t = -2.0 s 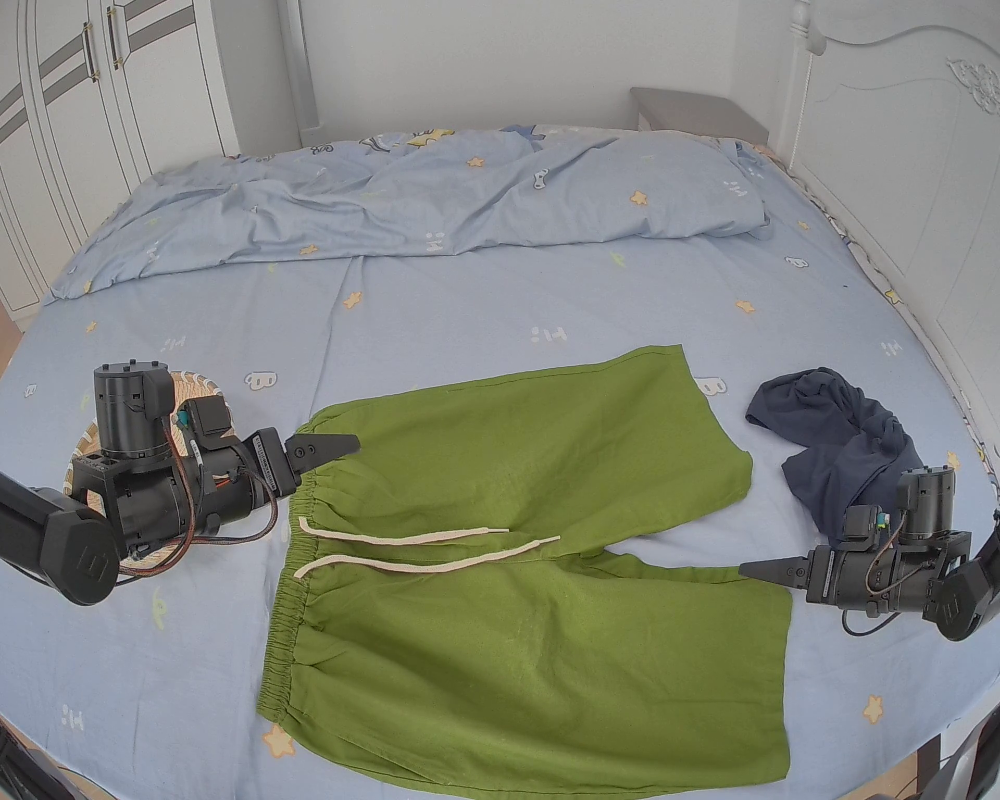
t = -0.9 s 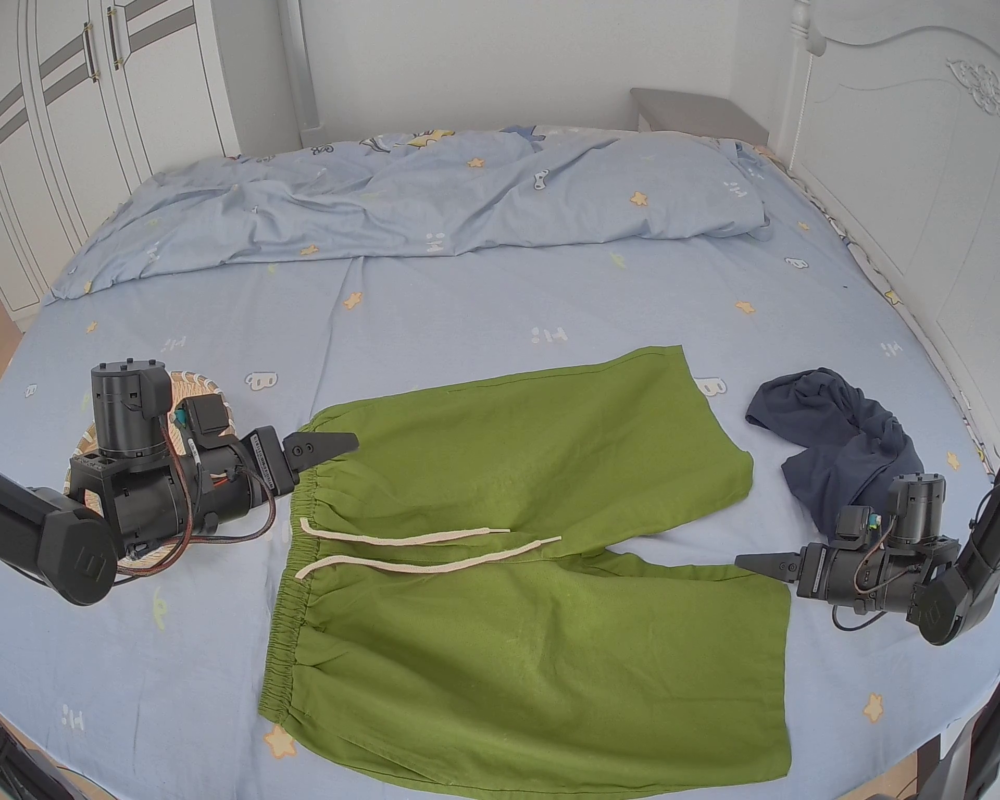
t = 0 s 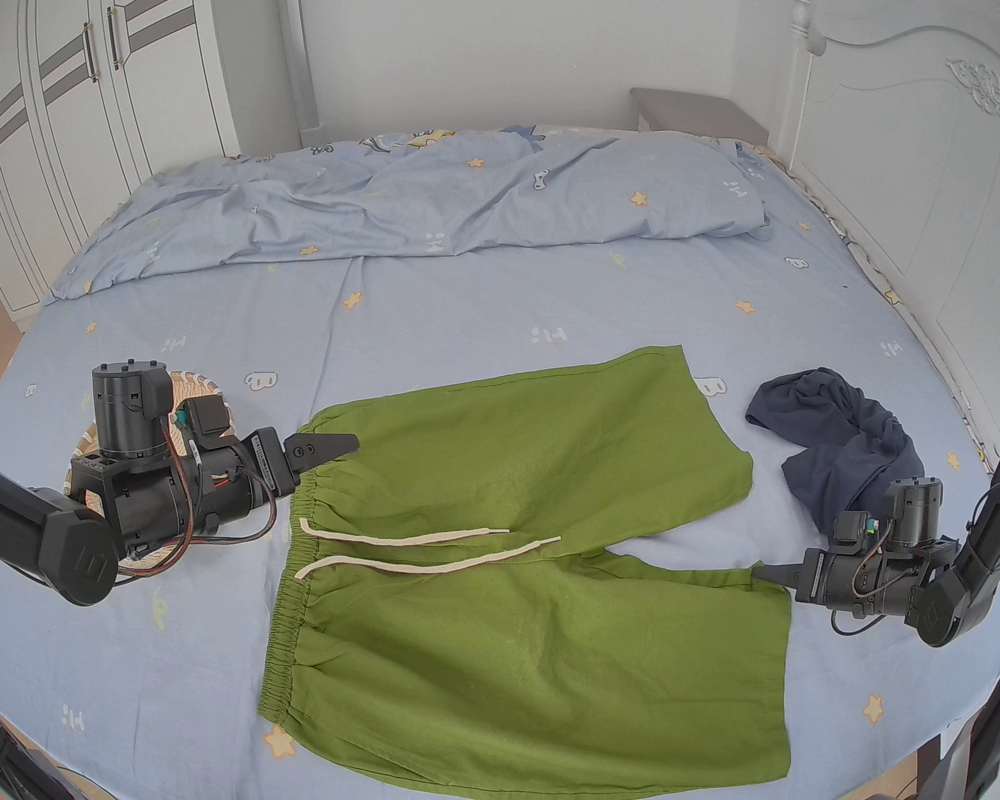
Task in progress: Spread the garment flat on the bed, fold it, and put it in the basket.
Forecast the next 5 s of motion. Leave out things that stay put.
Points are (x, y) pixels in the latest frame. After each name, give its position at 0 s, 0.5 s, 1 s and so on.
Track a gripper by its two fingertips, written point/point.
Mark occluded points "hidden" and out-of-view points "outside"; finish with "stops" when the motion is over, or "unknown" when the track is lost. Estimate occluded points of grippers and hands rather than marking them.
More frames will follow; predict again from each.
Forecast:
robot's left gripper: (293, 466)/(349, 437) (292, 466)/(348, 437) (292, 467)/(348, 438) (291, 471)/(345, 438) (275, 522)/(325, 485) (270, 569)/(320, 536) (260, 689)/(295, 663) (268, 711)/(309, 698) (281, 710)/(323, 697) (301, 704)/(305, 702) (284, 701)/(288, 698)
robot's right gripper: (749, 573)/(751, 573) (766, 530)/(769, 530) (778, 519)/(781, 520) (779, 517)/(782, 518) (792, 507)/(804, 512) (772, 525)/(809, 537) (775, 602)/(809, 608) (766, 617)/(801, 619) (767, 616)/(801, 618) (767, 631)/(802, 631) (765, 694)/(802, 693)

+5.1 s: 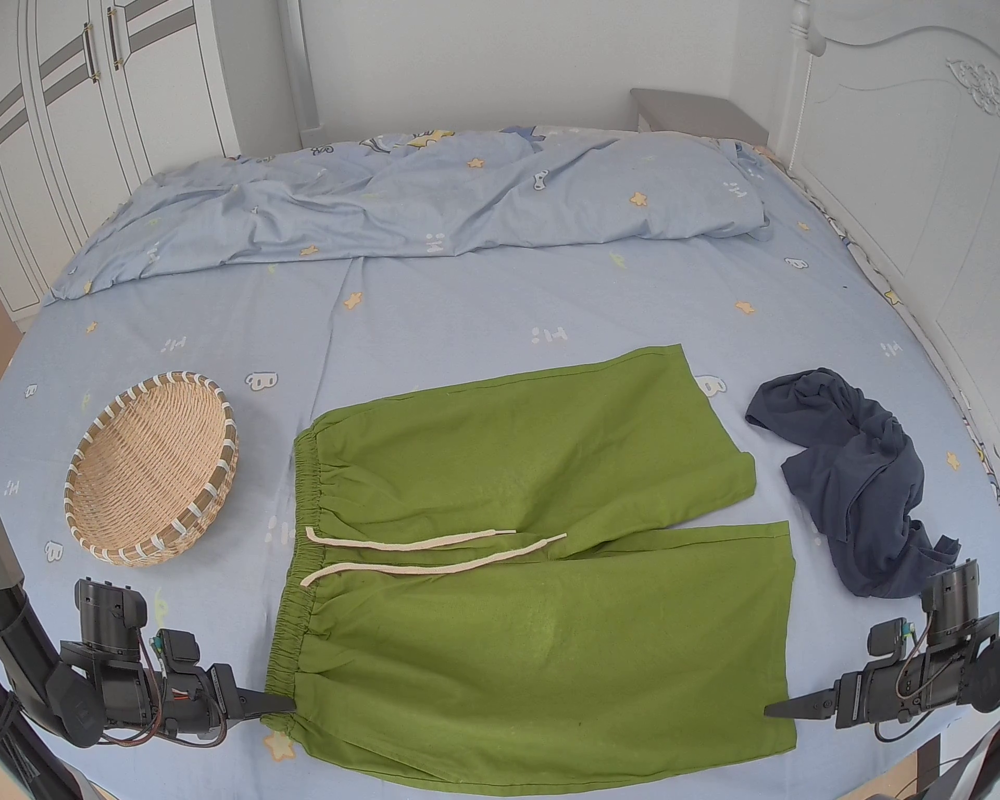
green shorts: (533, 577) (533, 577) (533, 577) (534, 577) (536, 575) (535, 558) (536, 512) (535, 481) (536, 465) (534, 449) (531, 441)
robot's left gripper: (283, 700)/(287, 698) (283, 701)/(288, 698) (284, 701)/(288, 699) (284, 701)/(289, 698) (285, 701)/(289, 699) (276, 671)/(279, 666) (257, 571)/(261, 564) (264, 468)/(267, 459) (275, 435)/(278, 427) (269, 405)/(273, 397) (280, 407)/(284, 400)
robot's right gripper: (762, 711)/(801, 704) (748, 746)/(782, 735) (738, 760)/(774, 748) (755, 750)/(770, 746) (767, 744)/(770, 743) (787, 685)/(789, 685) (809, 546)/(811, 547) (782, 440)/(785, 442) (766, 372)/(768, 374) (763, 341)/(765, 343) (746, 345)/(749, 347)

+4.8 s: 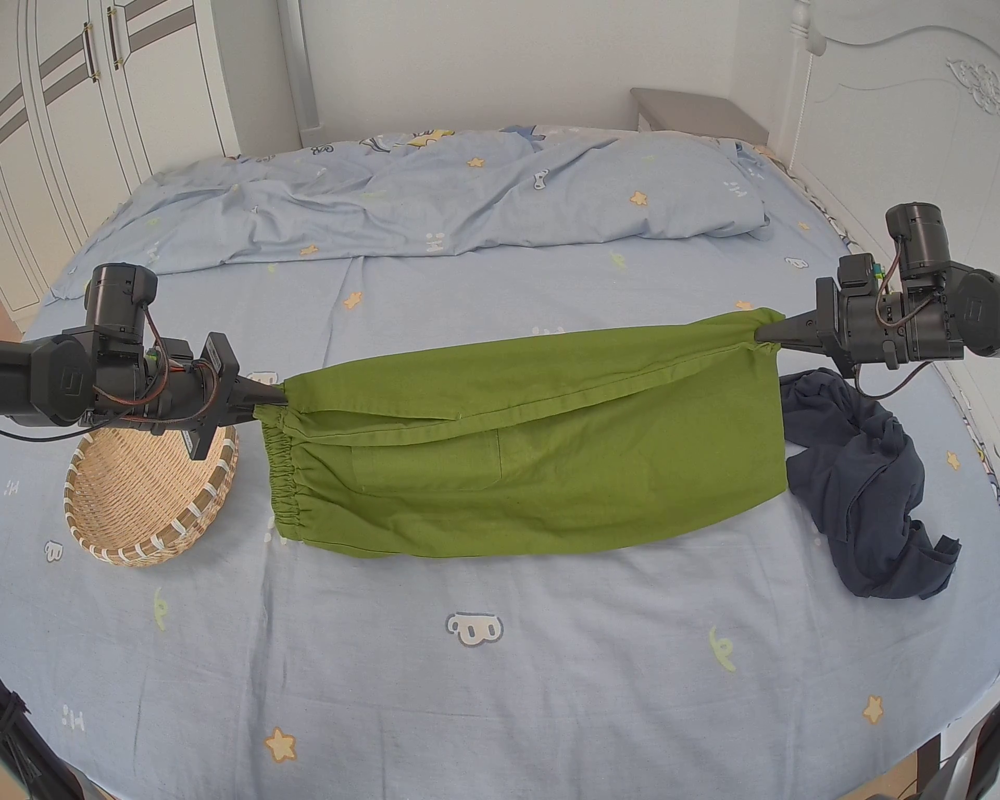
green shorts: (533, 439) (528, 444) (528, 454) (527, 460) (525, 461) (523, 458) (517, 447) stops
robot's left gripper: (275, 402)/(278, 395) (281, 412)/(285, 404) (283, 421)/(286, 414) (275, 444)/(308, 381) (307, 435)/(342, 367) (348, 413)/(385, 352) (345, 376)/(376, 317) (343, 378)/(373, 319) (306, 429)/(339, 365) (276, 480)/(307, 427) (285, 501)/(320, 456)
robot's right gripper: (754, 338)/(757, 341) (738, 343)/(740, 345) (721, 347)/(724, 350) (691, 340)/(727, 369) (691, 385)/(730, 416) (712, 371)/(747, 407) (718, 366)/(753, 401) (717, 369)/(753, 404) (715, 370)/(751, 404) (713, 376)/(749, 410) (708, 378)/(744, 411)

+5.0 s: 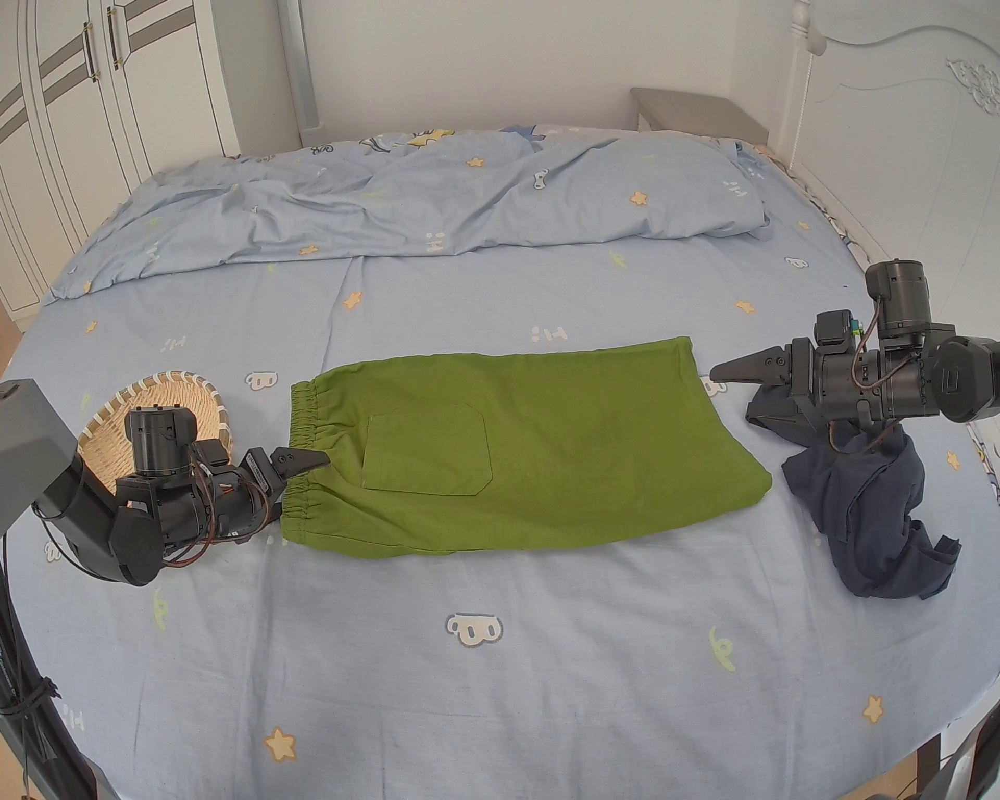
green shorts: (517, 448) (517, 448) (516, 448) (502, 449) (482, 451) (480, 453) (480, 453) (480, 454) (480, 457) (481, 458) (489, 462)
robot's left gripper: (285, 501)/(320, 456) (306, 500)/(343, 457) (318, 487)/(330, 471) (308, 479)/(314, 472) (275, 453)/(280, 445) (279, 457)/(284, 450) (279, 459)/(284, 451) stops
robot's right gripper: (708, 378)/(744, 411) (702, 383)/(739, 415) (702, 383)/(739, 414) (703, 381)/(740, 413) (691, 403)/(729, 433) (666, 425)/(705, 450) (673, 419)/(712, 445) (651, 446)/(692, 470) (636, 461)/(678, 484) (662, 461)/(680, 475) (678, 460)/(681, 463)

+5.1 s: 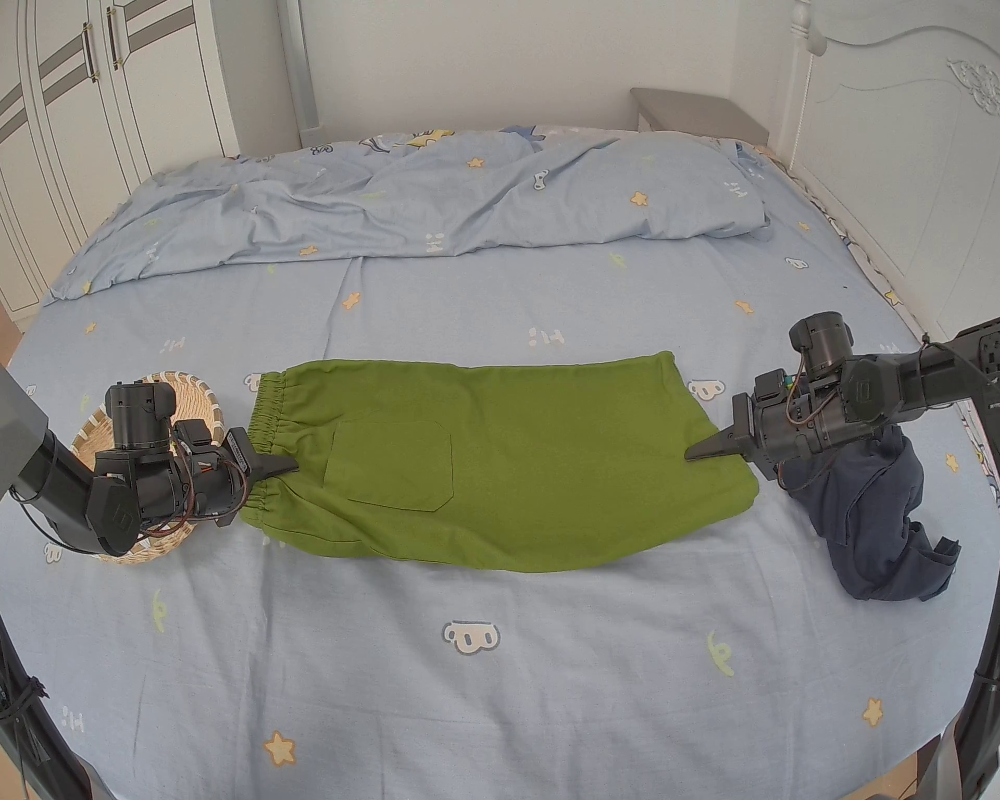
green shorts: (491, 462) (508, 492) (509, 578) (508, 652) (498, 656) (454, 654) (427, 648) (435, 636) (480, 633) (527, 635) (552, 647)
robot's left gripper: (284, 468)/(289, 460) (277, 503)/(283, 495) (260, 621)/(267, 615) (259, 669)/(266, 665) (252, 670)/(259, 666) (198, 644)/(205, 642) (164, 614)/(173, 612) (201, 586)/(213, 588) (333, 596)/(349, 602) (486, 622)/(506, 630) (588, 649)/(607, 656)
robot's right gripper: (684, 456)/(688, 459) (726, 472)/(729, 475) (747, 604)/(750, 606) (737, 651)/(740, 652) (717, 648)/(749, 651) (740, 553)/(771, 561) (747, 502)/(776, 514) (748, 502)/(776, 513) (751, 504)/(779, 516) (750, 507)/(779, 519) (745, 514)/(775, 526)

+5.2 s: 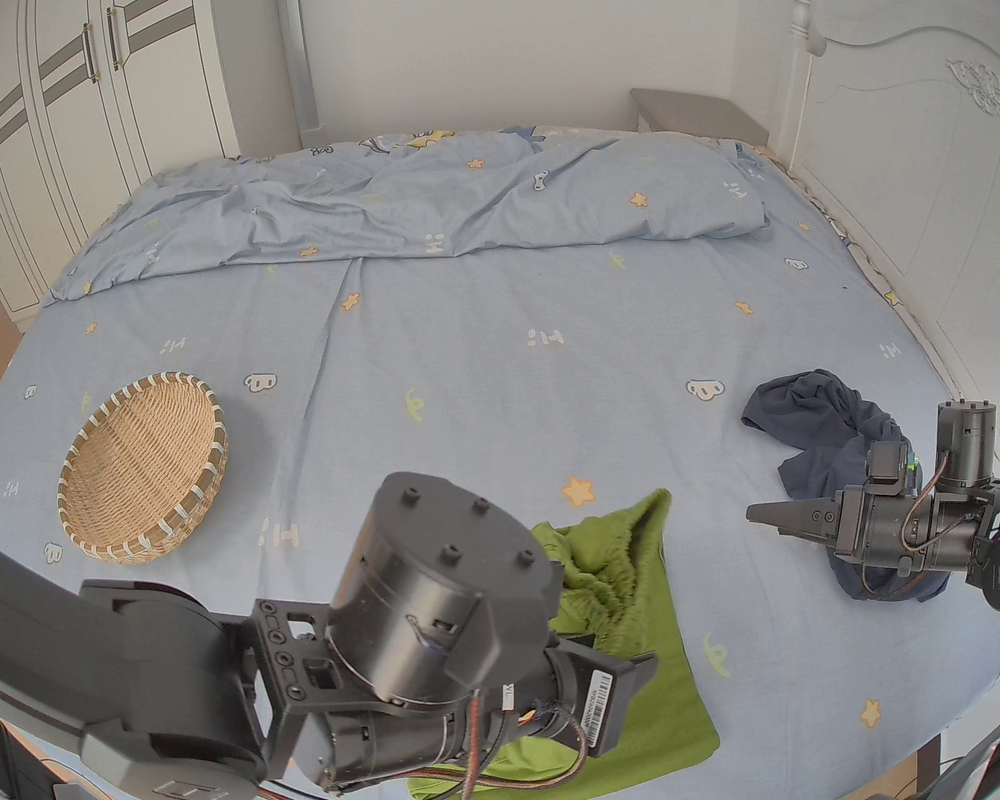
green shorts: (558, 655) (564, 660) (567, 662) (567, 662) (568, 662) (570, 661) (523, 647) (463, 591) (465, 593) (480, 600) (497, 617)
robot's left gripper: (591, 637)/(648, 655) (598, 610)/(716, 607) (422, 628)/(490, 607) (419, 661)/(475, 656) (467, 667)/(523, 661) (497, 674)/(503, 673) (455, 639)/(460, 638) (408, 562)/(412, 559) (411, 565)/(416, 562) (424, 577)/(430, 574) (443, 605)/(449, 605)
robot's right gripper: (744, 515)/(774, 527) (744, 517)/(774, 529) (745, 517)/(774, 528) (751, 522)/(779, 529) (755, 518)/(782, 525) (754, 520)/(781, 527) (757, 495)/(783, 503) (769, 451)/(791, 461) (771, 450)/(793, 460) stops

